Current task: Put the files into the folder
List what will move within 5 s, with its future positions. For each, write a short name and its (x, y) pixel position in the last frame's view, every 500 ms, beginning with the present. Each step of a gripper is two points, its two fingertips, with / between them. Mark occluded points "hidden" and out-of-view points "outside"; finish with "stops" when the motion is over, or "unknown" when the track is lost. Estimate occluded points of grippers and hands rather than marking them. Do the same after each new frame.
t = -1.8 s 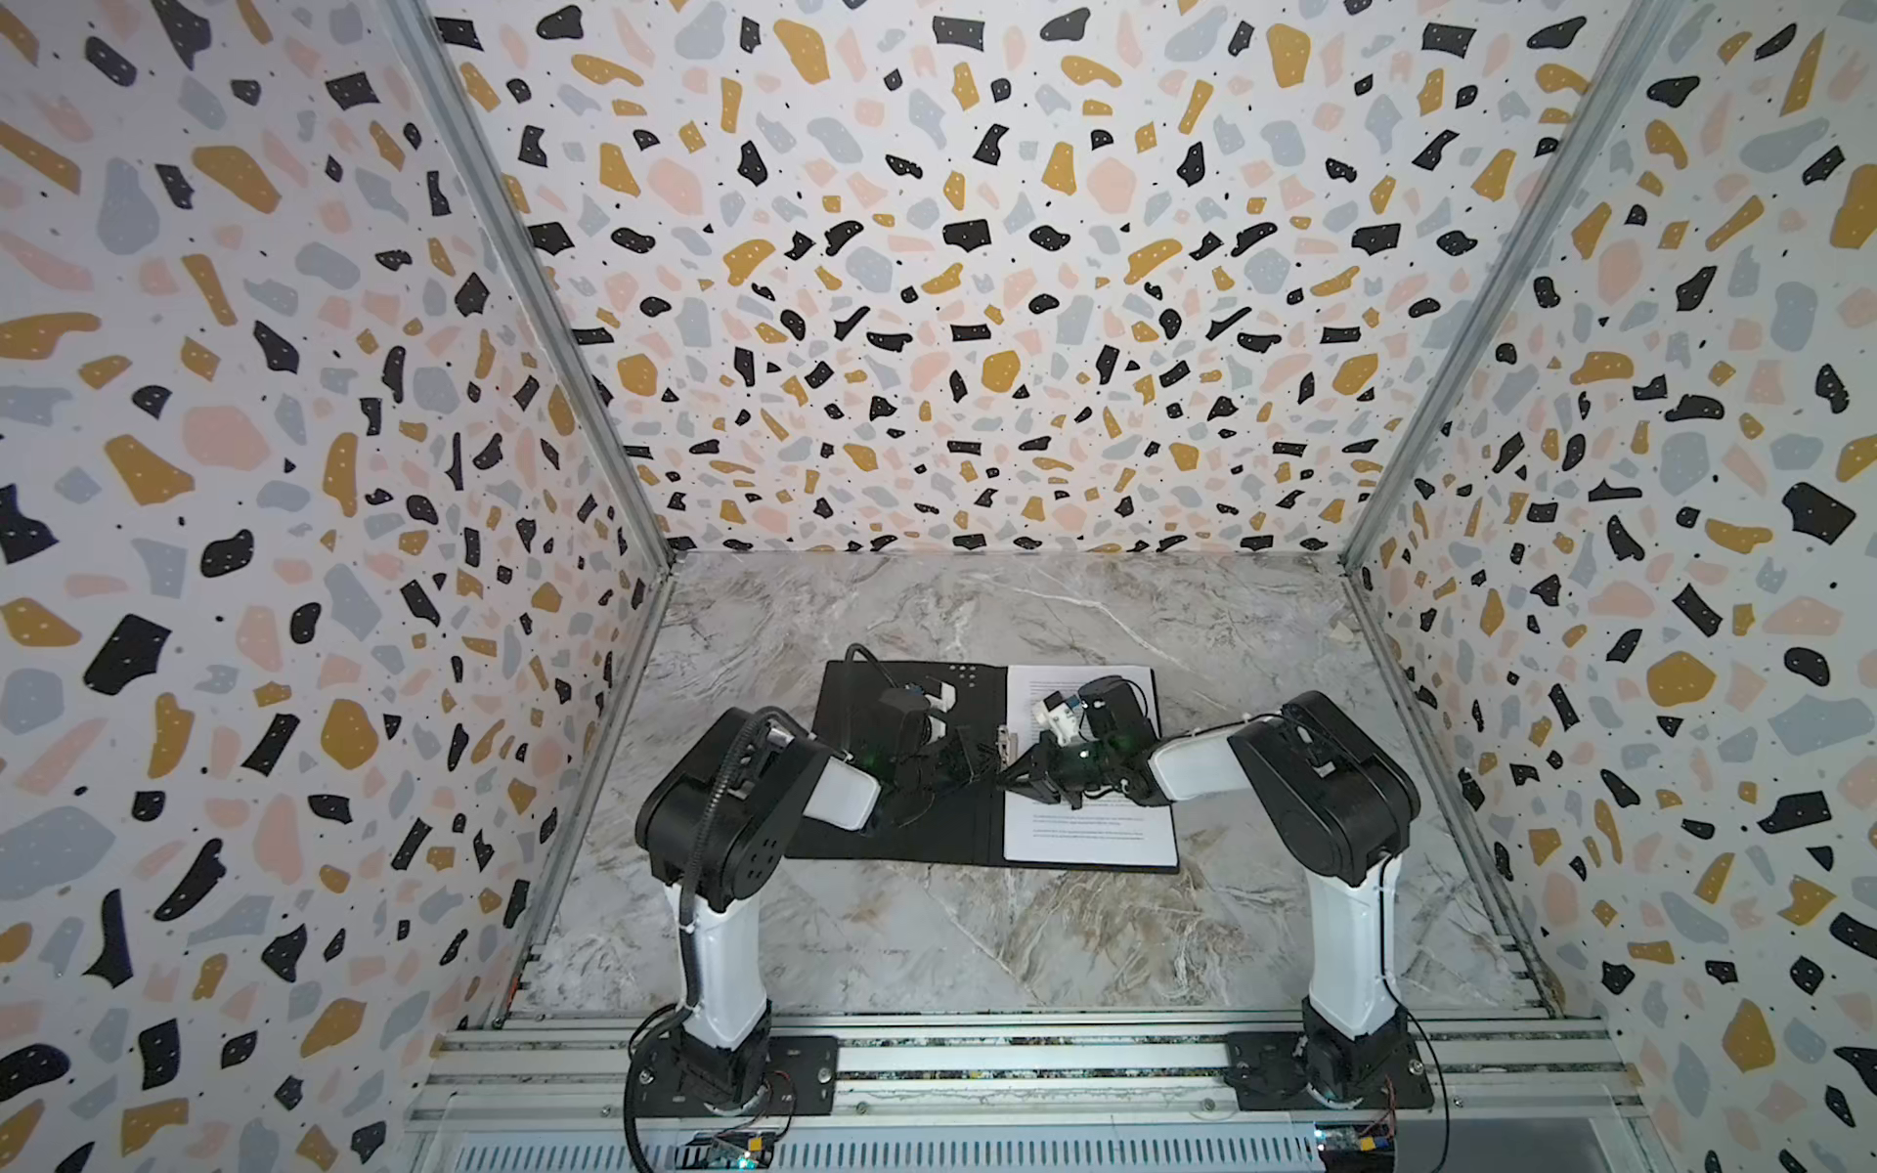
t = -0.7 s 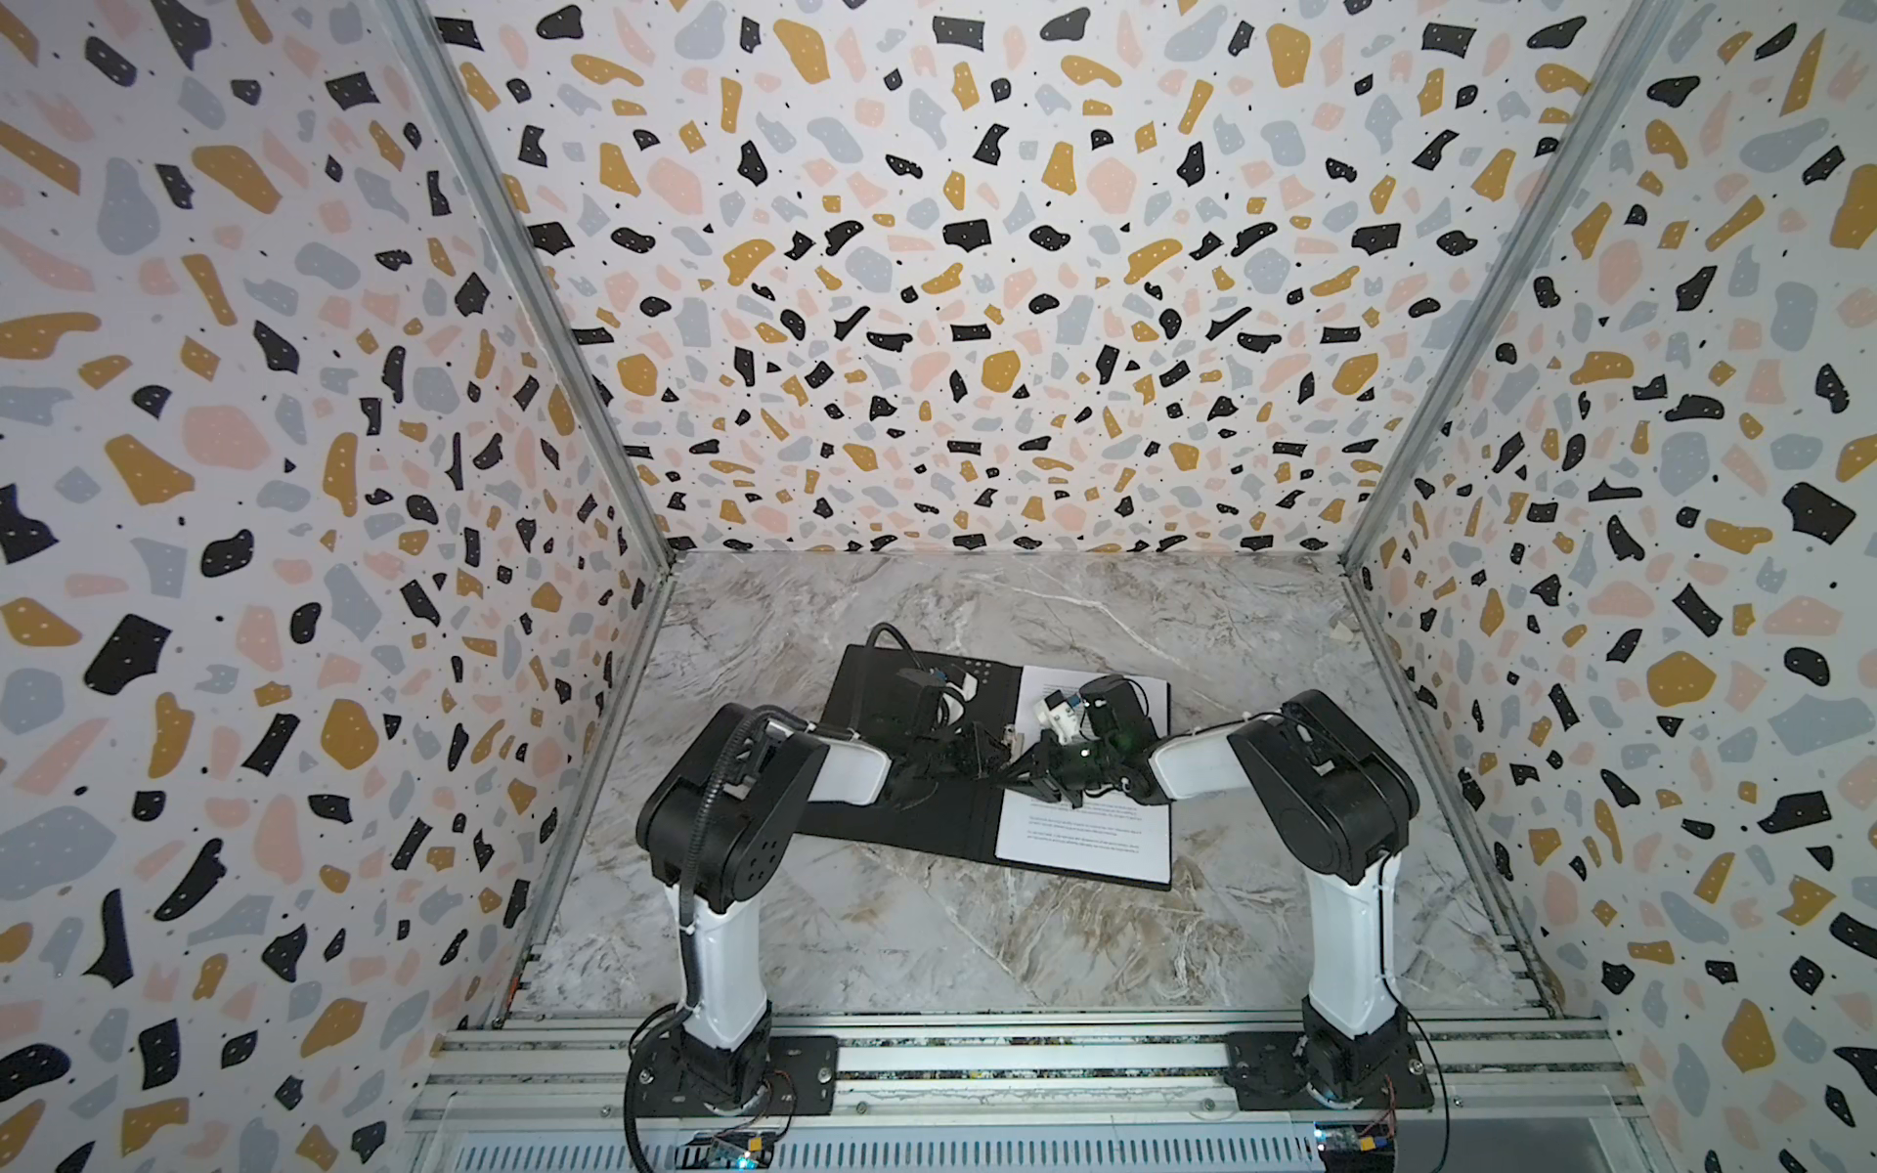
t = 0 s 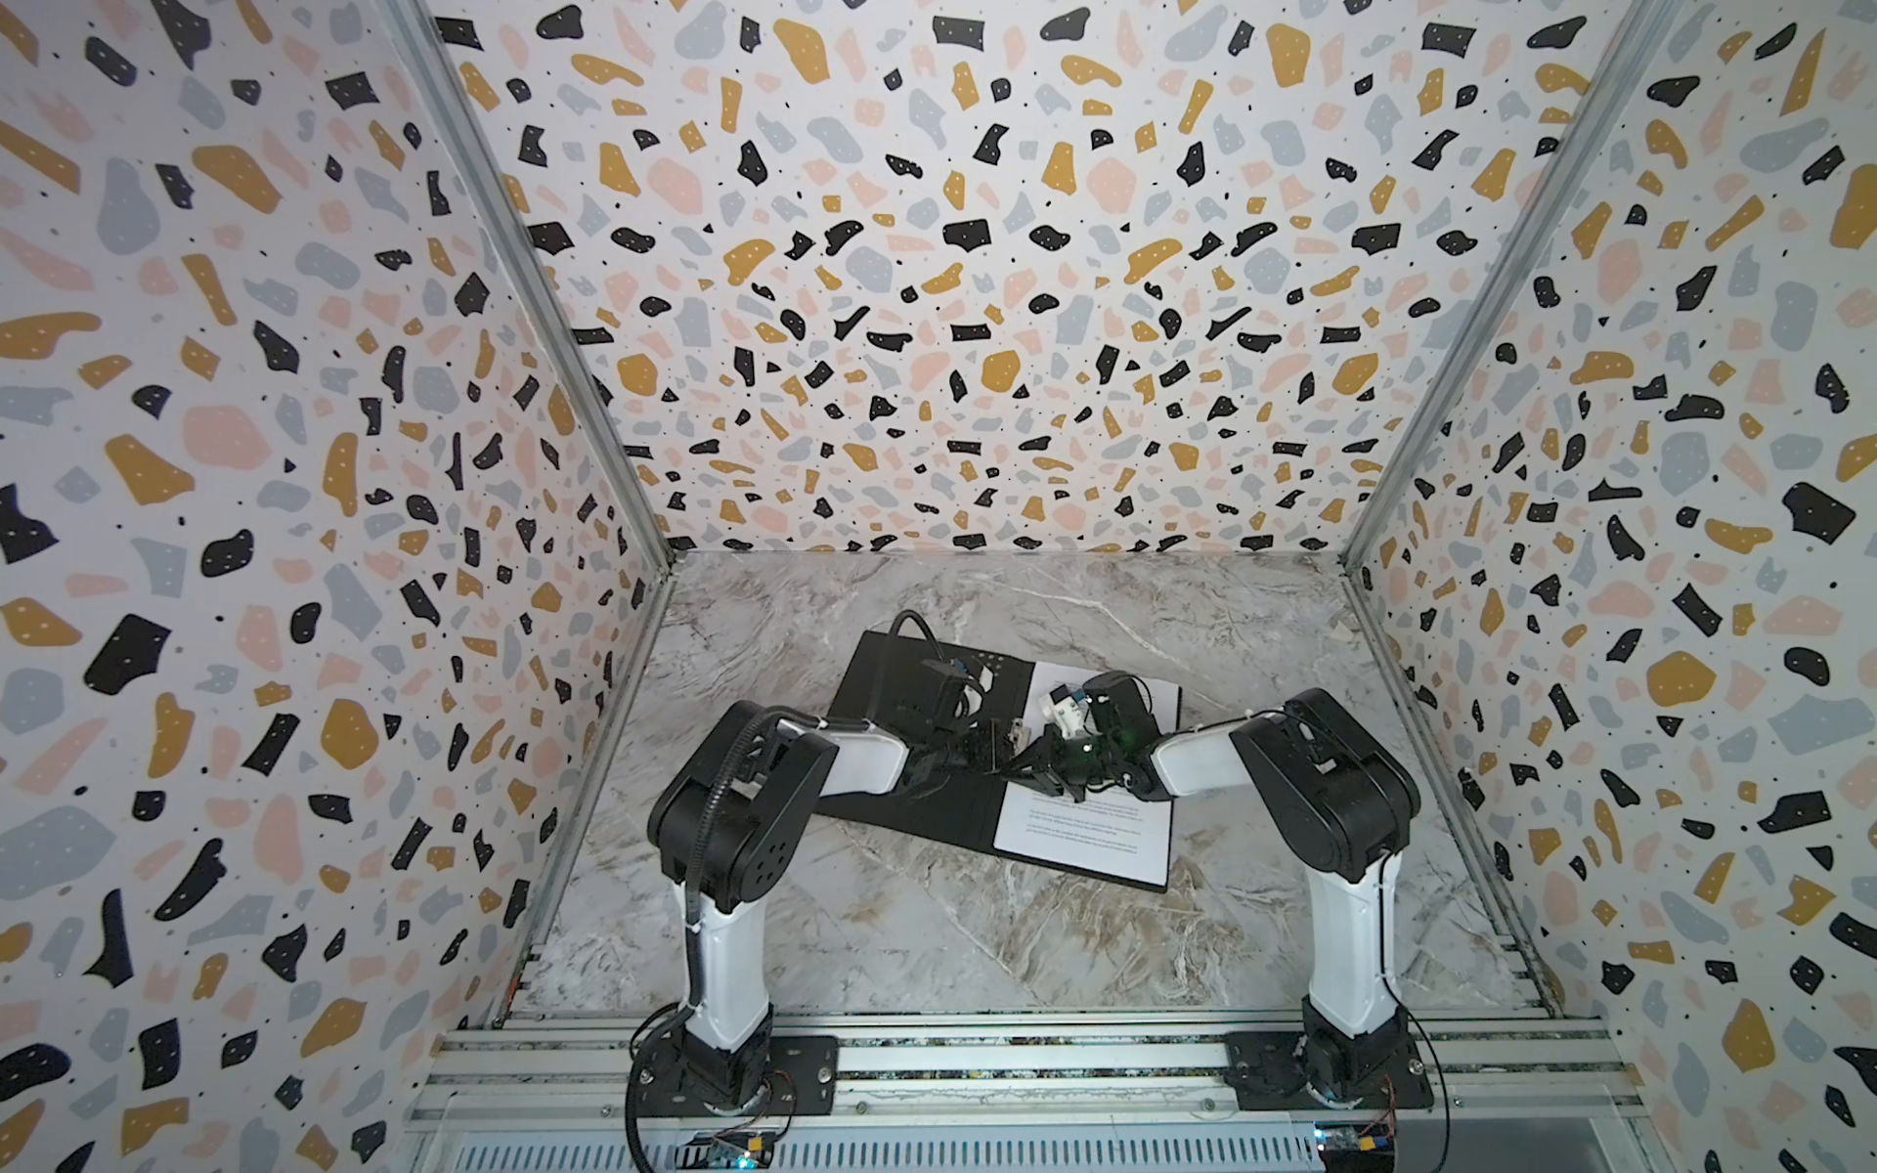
right gripper: (1003, 777)/(1003, 765) (1001, 773)/(1003, 760) (1000, 771)/(1003, 757) (1001, 774)/(1004, 759) (1004, 777)/(1010, 758) (1009, 774)/(1015, 751) (1013, 758)/(1022, 729) (1018, 742)/(1029, 707) (1132, 747)/(1127, 723) (1197, 759)/(1181, 738) (1202, 754)/(1183, 732)

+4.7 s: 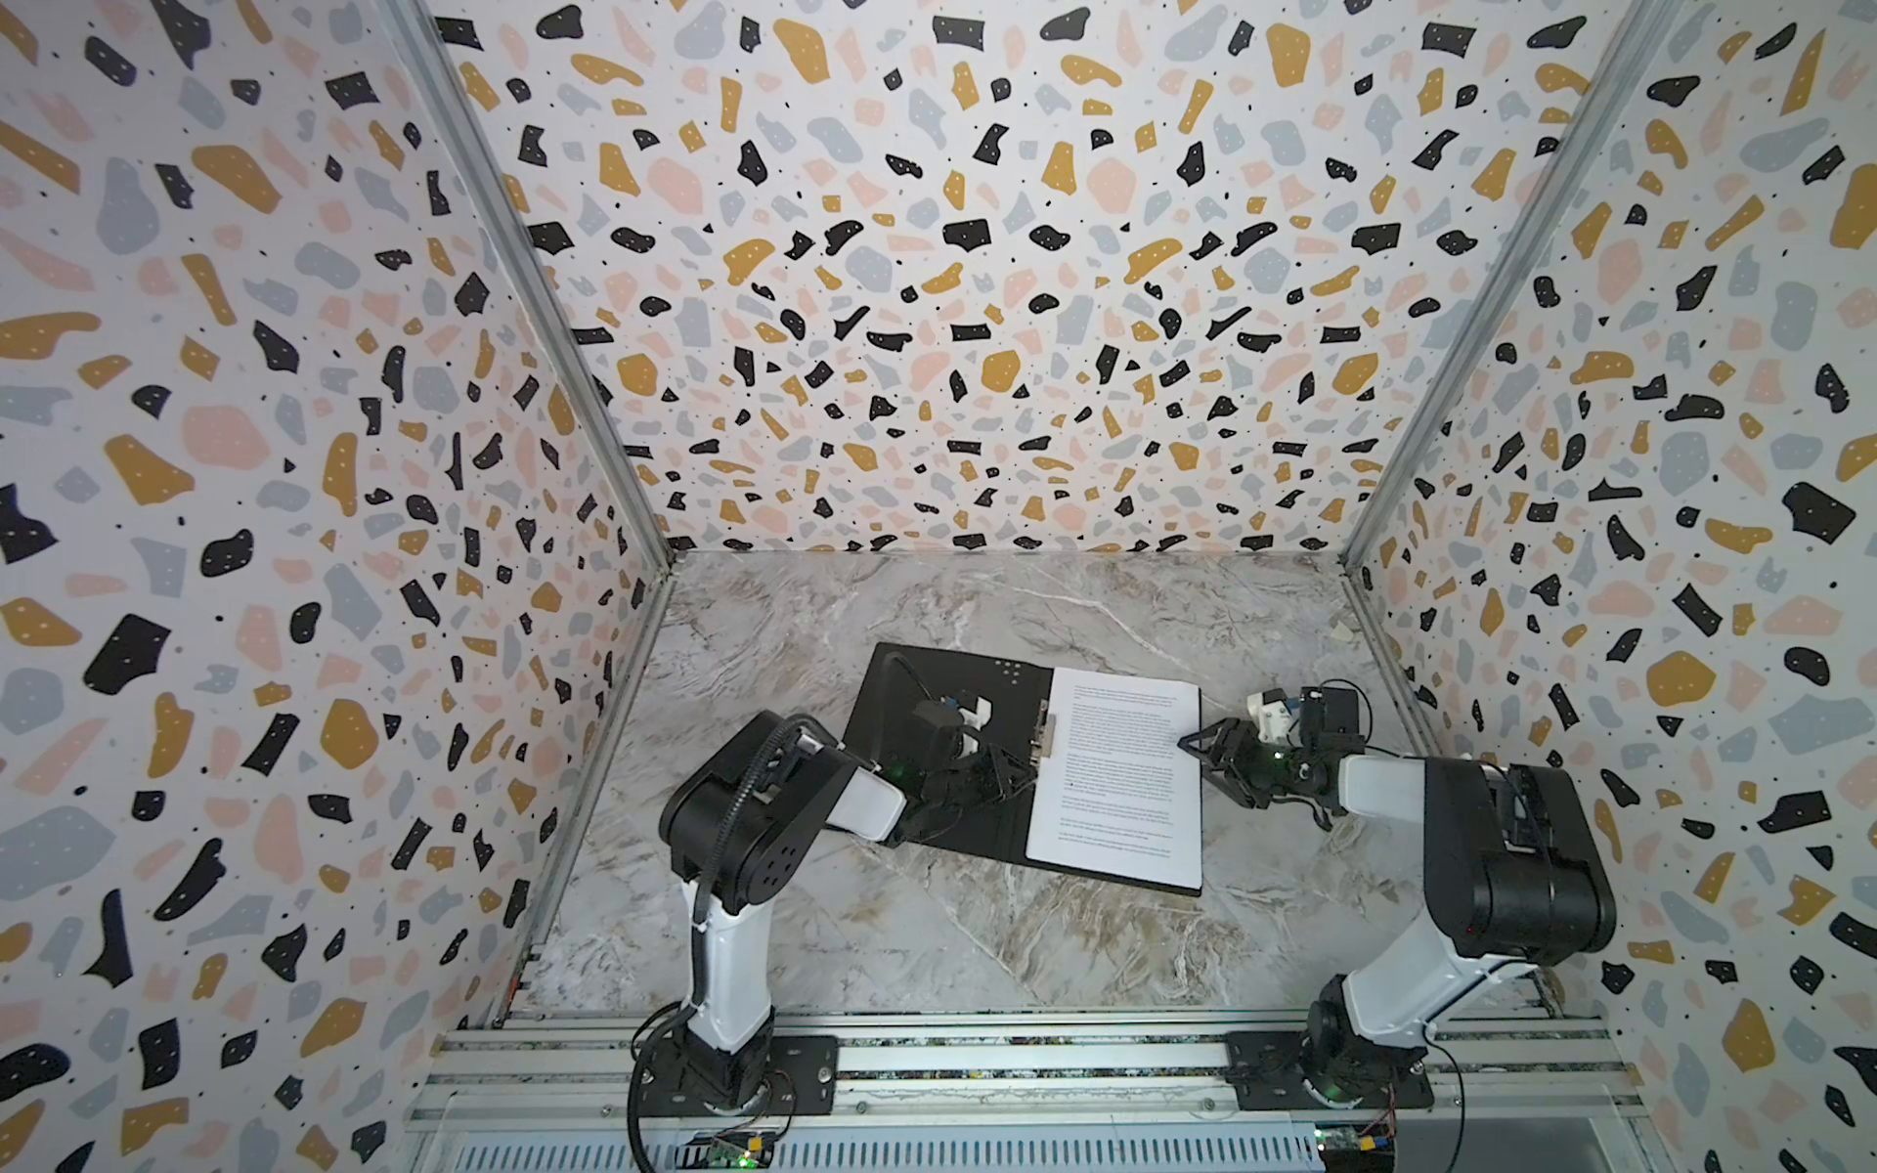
left gripper: (1029, 786)/(1024, 762) (1025, 766)/(1017, 743) (1020, 747)/(1011, 723) (1027, 735)/(1017, 714) (1041, 729)/(1031, 710) (1056, 723)/(1044, 707) (1058, 720)/(1046, 707) (1056, 719)/(1044, 707) (1068, 713)/(1057, 702) (1098, 720)/(1089, 708) (1067, 711)/(1058, 700)
right gripper: (1197, 762)/(1179, 742) (1205, 749)/(1185, 726) (1214, 736)/(1191, 710) (1218, 735)/(1195, 708) (1220, 742)/(1197, 716) (1223, 749)/(1199, 723) (1223, 751)/(1200, 724) (1223, 751)/(1200, 724) (1223, 751)/(1200, 724) (1223, 751)/(1200, 724) (1223, 738)/(1200, 709)

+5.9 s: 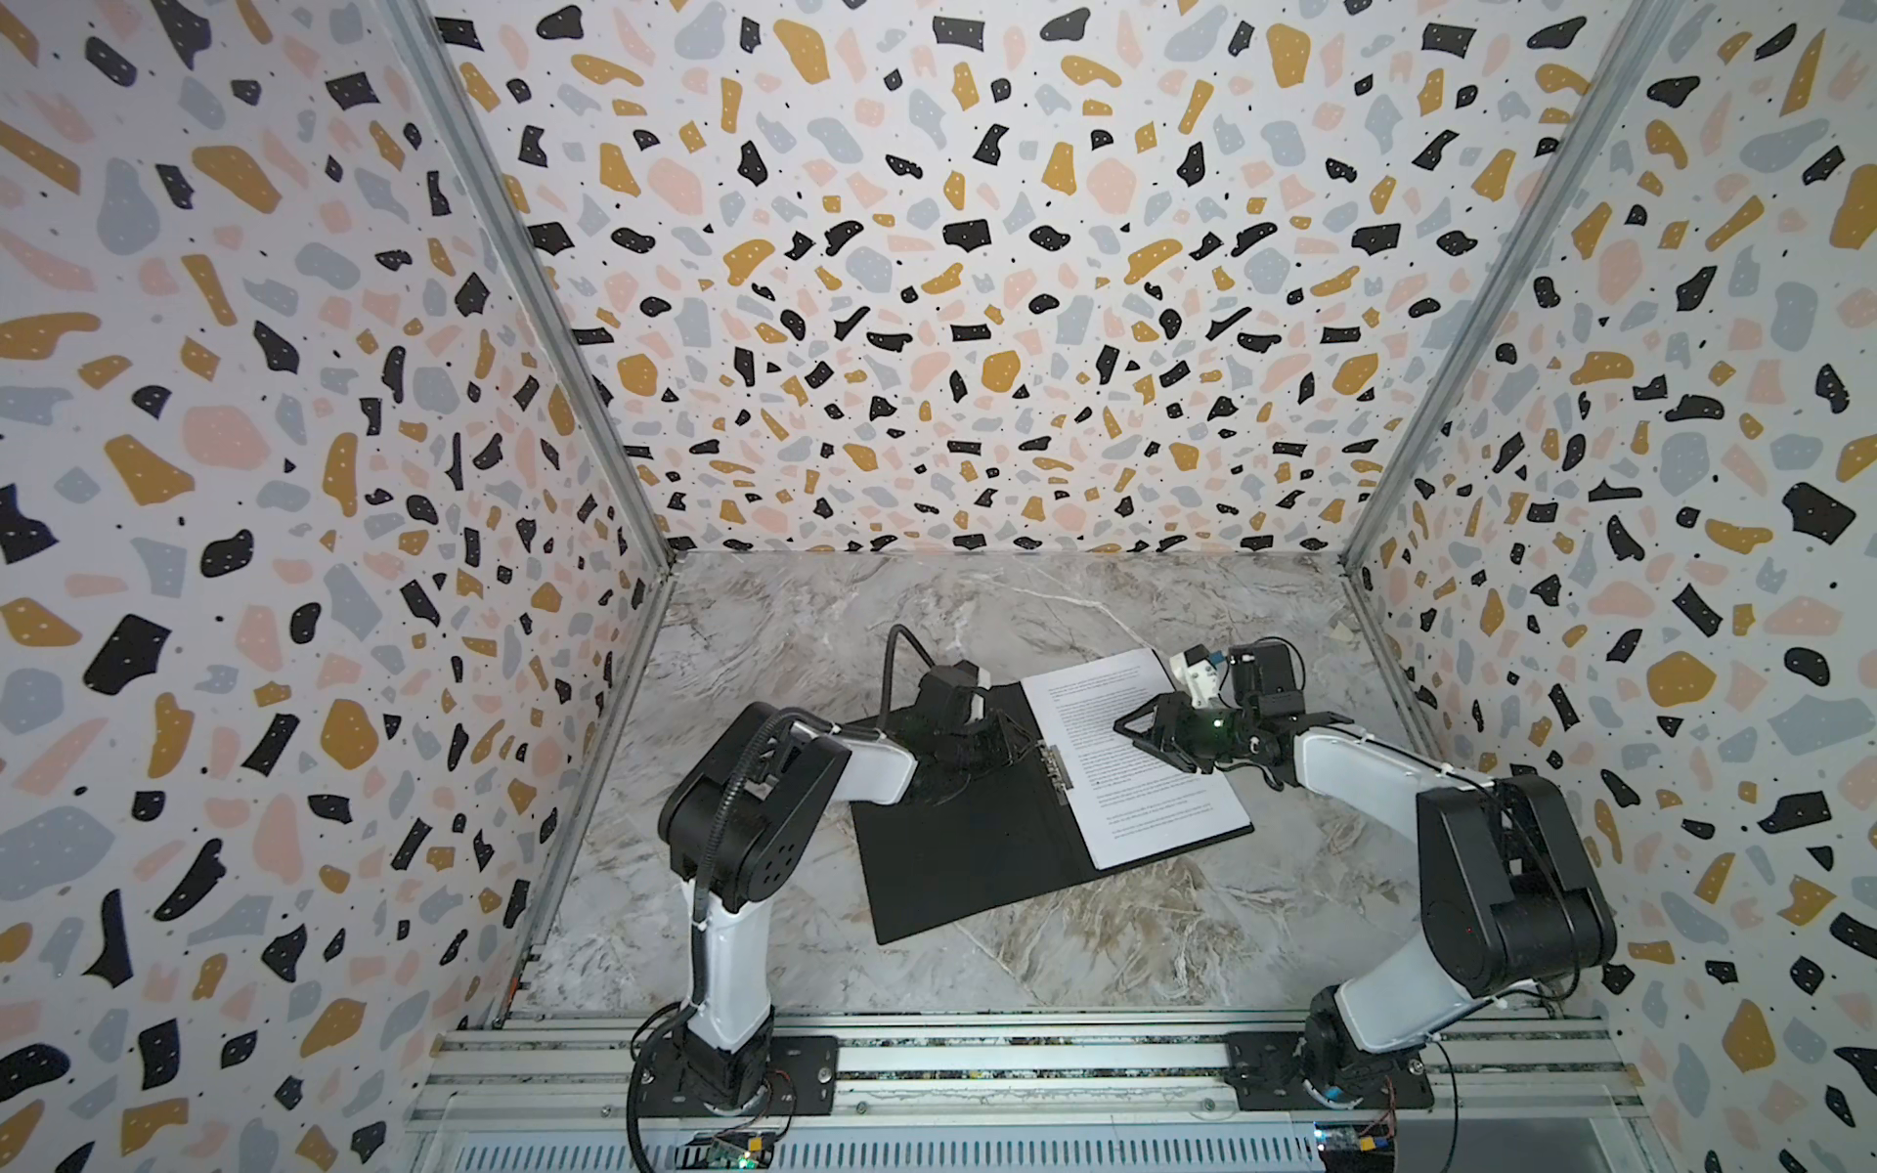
left gripper: (1024, 757)/(1018, 733) (1041, 751)/(1032, 730) (1044, 751)/(1038, 730) (1047, 751)/(1039, 730) (1047, 751)/(1041, 730) (1050, 751)/(1041, 730) (1052, 748)/(1044, 728) (1054, 748)/(1045, 727) (1056, 748)/(1047, 727) (1062, 738)/(1053, 717) (1068, 728)/(1059, 708)
right gripper: (1132, 742)/(1115, 724) (1112, 748)/(1094, 733) (1070, 768)/(1056, 754) (1067, 772)/(1052, 758) (1067, 774)/(1050, 760) (1067, 780)/(1053, 768) (1077, 797)/(1060, 785) (1082, 803)/(1066, 791) (1085, 806)/(1070, 795) (1130, 789)/(1113, 773) (1175, 771)/(1157, 752)

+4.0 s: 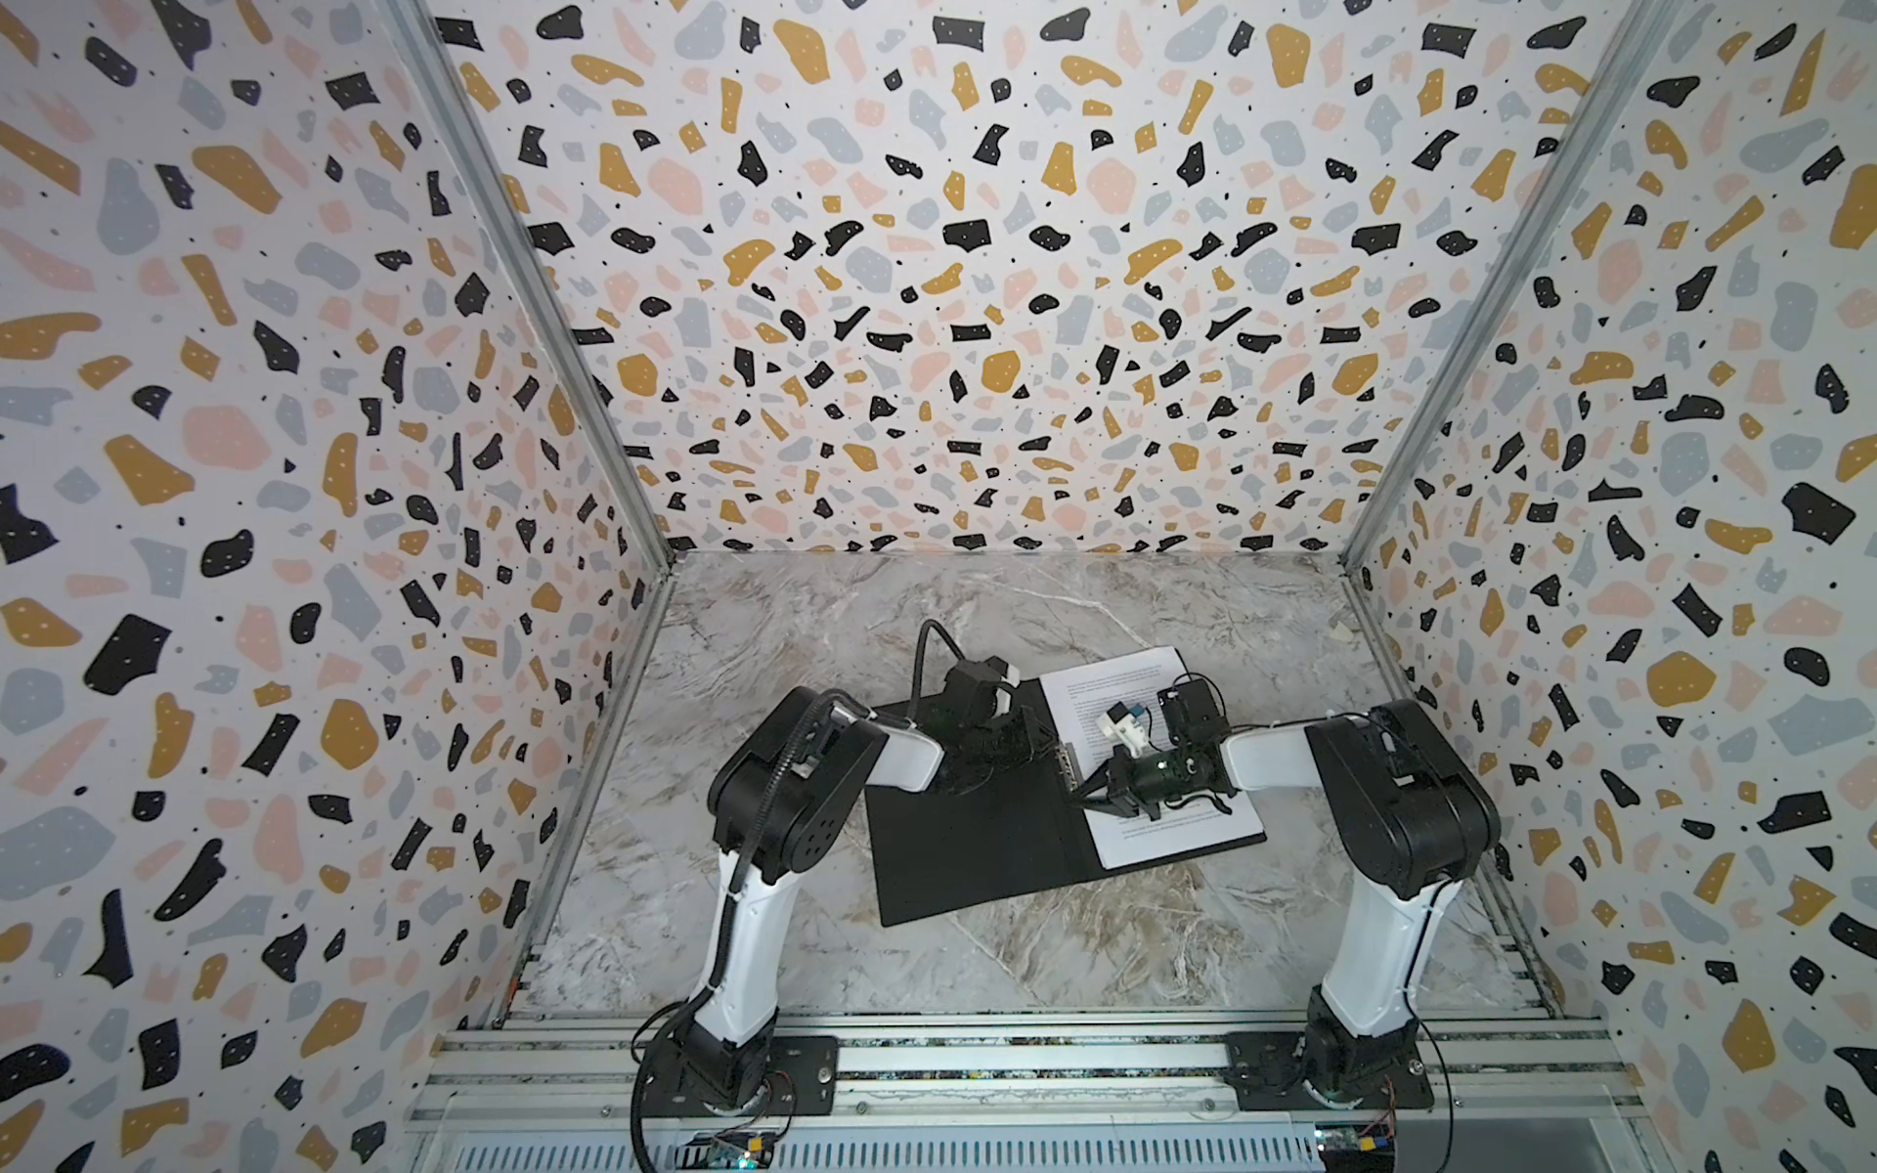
orange folder with black interior: (1050, 780) (1051, 778) (1052, 776) (1053, 774) (1038, 772) (1012, 770) (1001, 766) (995, 760) (989, 746) (1033, 729) (1060, 720)
white printed paper: (1147, 754) (1148, 756) (1149, 758) (1150, 760) (1135, 764) (1112, 772) (1101, 774) (1094, 771) (1088, 760) (1081, 749) (1076, 742)
left gripper: (1056, 748)/(1047, 727) (1062, 738)/(1053, 717) (1068, 728)/(1059, 708) (1073, 718)/(1065, 698) (1012, 794)/(994, 774) (958, 845)/(932, 825) (940, 847)/(913, 830) (928, 831)/(901, 813) (924, 830)/(903, 810) (990, 817)/(957, 804) (992, 797)/(940, 796)
right gripper: (1085, 806)/(1070, 795) (1130, 789)/(1113, 773) (1175, 771)/(1157, 752) (1220, 754)/(1200, 730) (1210, 788)/(1190, 767) (1197, 814)/(1171, 793) (1186, 821)/(1162, 800) (1182, 821)/(1159, 801) (1165, 816)/(1145, 798) (1145, 799)/(1126, 782) (1148, 789)/(1134, 766)

